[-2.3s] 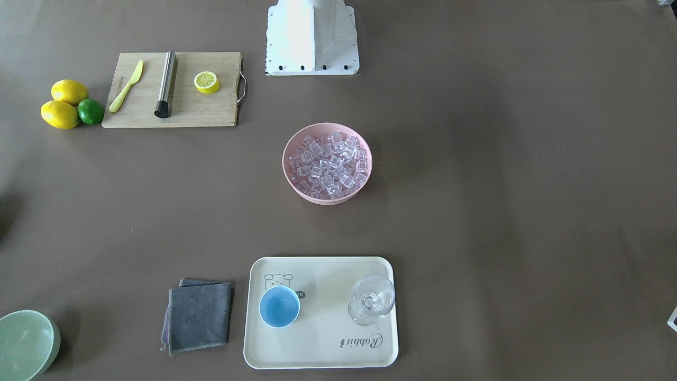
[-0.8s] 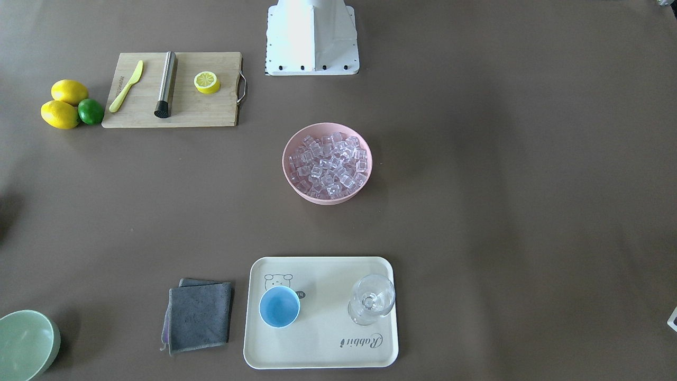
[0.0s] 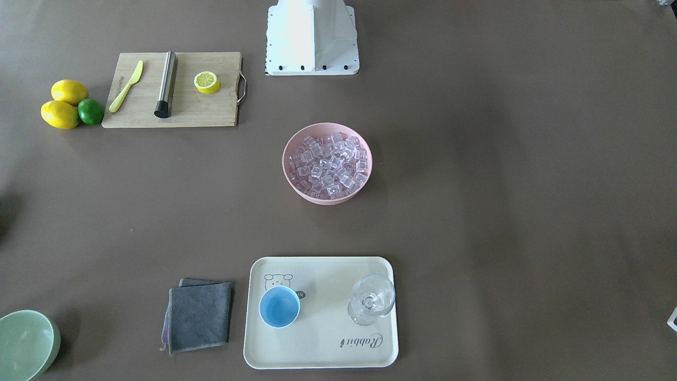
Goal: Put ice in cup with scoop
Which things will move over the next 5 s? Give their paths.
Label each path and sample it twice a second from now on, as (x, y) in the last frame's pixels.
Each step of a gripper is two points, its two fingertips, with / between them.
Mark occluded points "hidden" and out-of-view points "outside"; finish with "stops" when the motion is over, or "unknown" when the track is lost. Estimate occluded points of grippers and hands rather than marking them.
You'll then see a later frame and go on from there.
robot's left gripper: outside outside outside outside/(640, 163) (608, 170)/(569, 153) (521, 162)/(493, 133) (447, 167)/(428, 134) (401, 173)/(389, 140) (386, 184)/(378, 152) (385, 187)/(378, 155) (388, 189)/(381, 157)

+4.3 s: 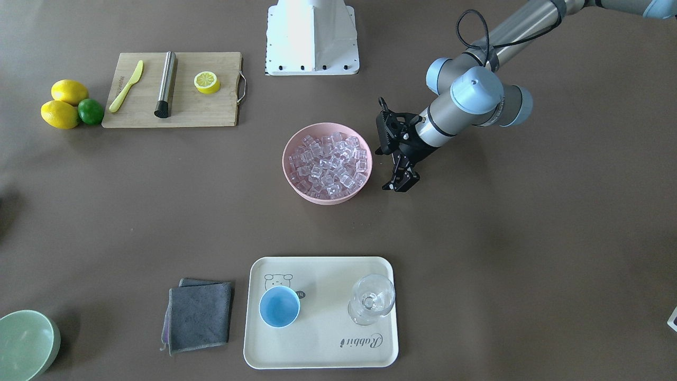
metal ice scoop: hidden hidden hidden hidden hidden hidden hidden hidden hidden (1, 216) (13, 206)
robot's right gripper: outside outside outside outside outside outside outside outside outside outside (16, 155)/(6, 159)

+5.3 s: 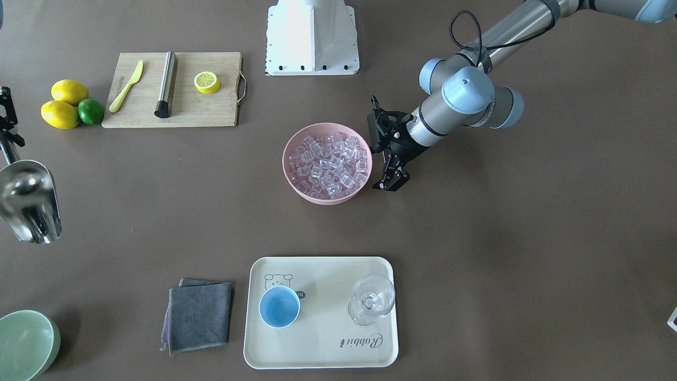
metal ice scoop: (26, 195) (54, 181) (85, 168) (143, 166) (178, 160) (207, 153) (222, 143) (235, 133) (247, 135) (258, 137) (268, 136)
robot's right gripper: (25, 145)/(14, 150) (31, 138)/(20, 144) (54, 130)/(44, 137) (97, 135)/(89, 143) (135, 133)/(129, 141) (152, 125)/(146, 133) (160, 117)/(154, 125) (176, 103)/(171, 110) (186, 101)/(182, 109) (198, 105)/(195, 114) (208, 108)/(206, 116)

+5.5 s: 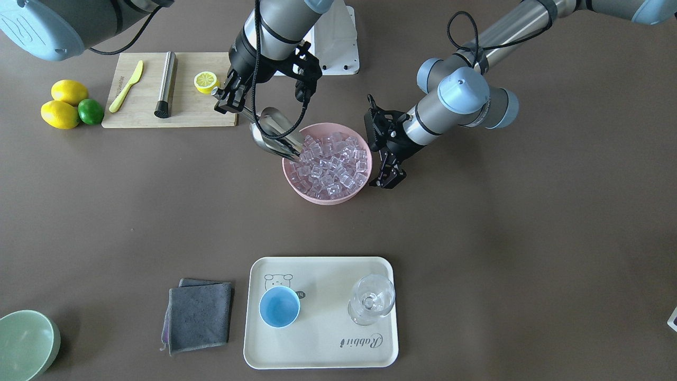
metal ice scoop: (276, 134) (281, 140) (286, 145) (291, 149) (296, 153) (299, 156) (300, 158) stops
pink bowl of ice cubes: (327, 163) (327, 163) (327, 163) (326, 163) (326, 163) (325, 163) (323, 162) (321, 161) (319, 160) stops
robot's left gripper: (373, 183)/(366, 151) (373, 183)/(366, 151) (373, 183)/(367, 151) (373, 183)/(367, 151) (373, 183)/(366, 151) (373, 183)/(367, 151) (374, 183)/(367, 151) (374, 183)/(368, 151) (374, 183)/(367, 151) (369, 182)/(363, 149) (362, 176)/(354, 144)
robot's right gripper: (222, 102)/(220, 110) (231, 108)/(230, 116) (236, 113)/(234, 121) (244, 118)/(243, 126) (247, 126)/(246, 134) (245, 133)/(244, 141) (244, 139)/(243, 147) (242, 148)/(241, 155) (242, 156)/(241, 163) stops

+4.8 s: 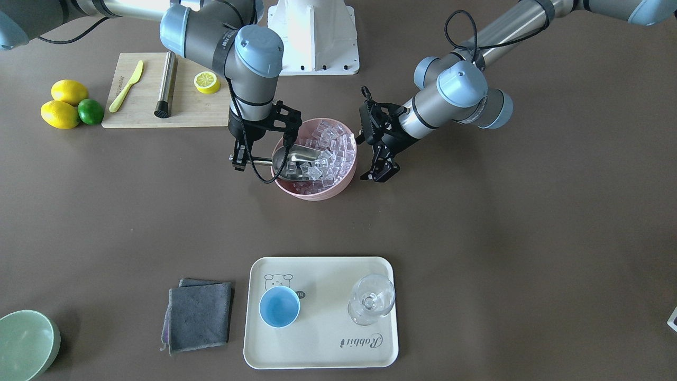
metal ice scoop: (299, 163) (302, 162) (304, 161) (302, 157) (299, 153) (290, 153) (276, 157) (255, 166) (224, 184) (206, 204) (202, 226)
pink bowl of ice cubes: (313, 159) (315, 159) (316, 160) (319, 160) (322, 161) stops
robot's left gripper: (364, 178)/(356, 145) (361, 176)/(353, 143) (360, 176)/(353, 143) (360, 176)/(353, 143) (364, 177)/(356, 144) (367, 178)/(359, 146) (371, 179)/(363, 147) (379, 178)/(370, 146) (391, 174)/(383, 140) (425, 183)/(413, 150) (483, 204)/(460, 173)
robot's right gripper: (242, 161)/(240, 168) (246, 158)/(244, 165) (246, 158)/(244, 165) (245, 154)/(243, 161) (242, 151)/(240, 159) (237, 148)/(235, 156) (226, 149)/(223, 156) (203, 154)/(199, 162) (178, 159)/(171, 167) (162, 166)/(154, 173) (166, 178)/(157, 184)

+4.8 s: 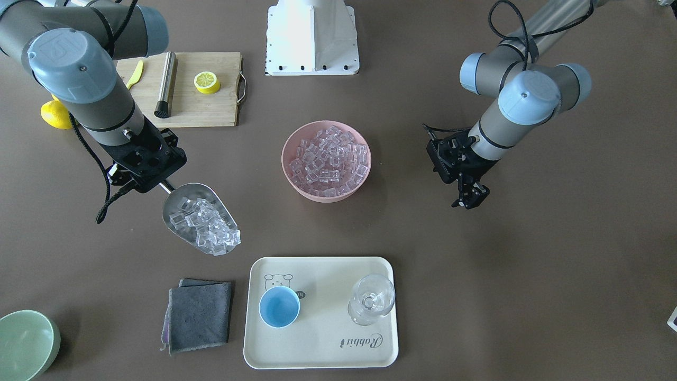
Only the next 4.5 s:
metal ice scoop: (199, 216) (207, 242) (218, 261) (233, 270) (241, 275) (240, 275) (239, 275) (242, 274) stops
robot's left gripper: (457, 202)/(440, 170) (521, 193)/(487, 166) (598, 179)/(552, 164) (670, 179)/(624, 176) outside outside outside outside stops
robot's right gripper: (165, 174)/(156, 181) (174, 190)/(165, 196) (190, 210)/(181, 217) (199, 219)/(190, 225) (203, 216)/(194, 223) (197, 213)/(189, 220) (194, 211)/(185, 217) (192, 208)/(183, 215) (190, 207)/(181, 215) (185, 205)/(177, 213)

